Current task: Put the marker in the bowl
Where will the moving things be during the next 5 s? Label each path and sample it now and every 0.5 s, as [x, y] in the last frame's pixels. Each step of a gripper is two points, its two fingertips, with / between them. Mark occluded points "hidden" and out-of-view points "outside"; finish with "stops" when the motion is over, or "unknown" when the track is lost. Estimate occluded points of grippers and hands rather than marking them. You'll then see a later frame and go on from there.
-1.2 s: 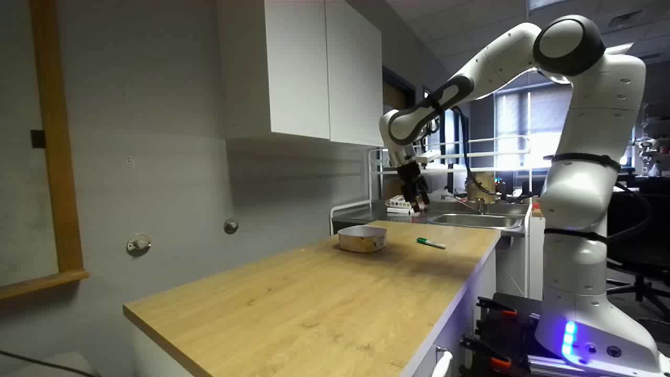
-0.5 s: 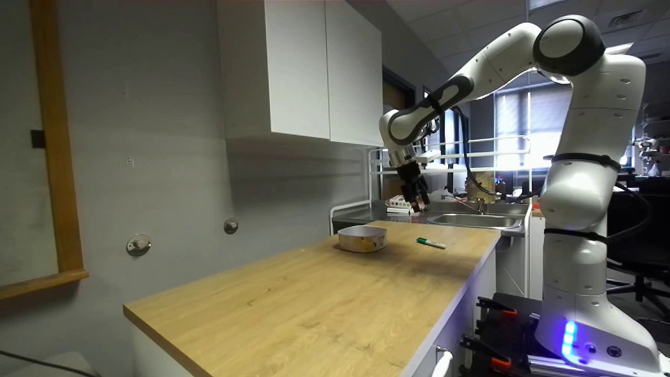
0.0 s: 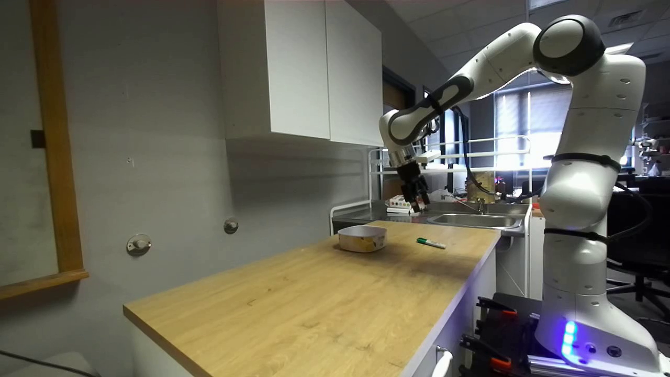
gripper: [427, 204]/[418, 211] [427, 204]/[417, 211] [431, 213]/[420, 219] [422, 223]/[410, 229] [415, 223]/[402, 228] [428, 232]/[415, 236] [431, 235]/[418, 239] [435, 240]/[422, 244] [435, 240]/[424, 244] stops

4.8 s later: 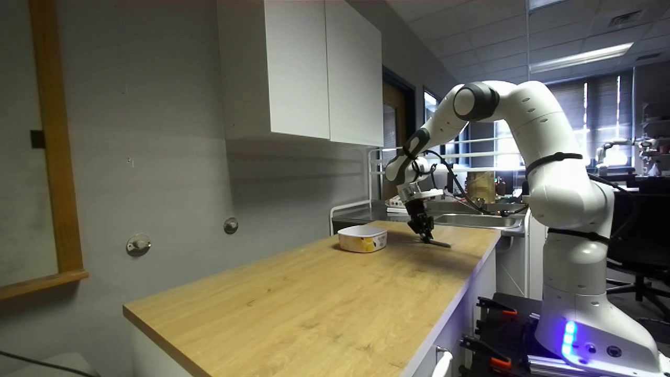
green-capped marker: [437, 243] [427, 231] [411, 210] [387, 202] [378, 203] [370, 203] [372, 207] [377, 209] [379, 209] hidden hidden
gripper: [432, 242]/[428, 243] [421, 230]/[418, 231] [405, 207]/[401, 208] [378, 198]/[375, 200] [360, 194]/[357, 196] [359, 198]/[356, 200] [366, 208]/[363, 210] [372, 211]/[369, 213] [373, 208]/[369, 210] [377, 203]/[365, 209] [377, 198]/[363, 204]

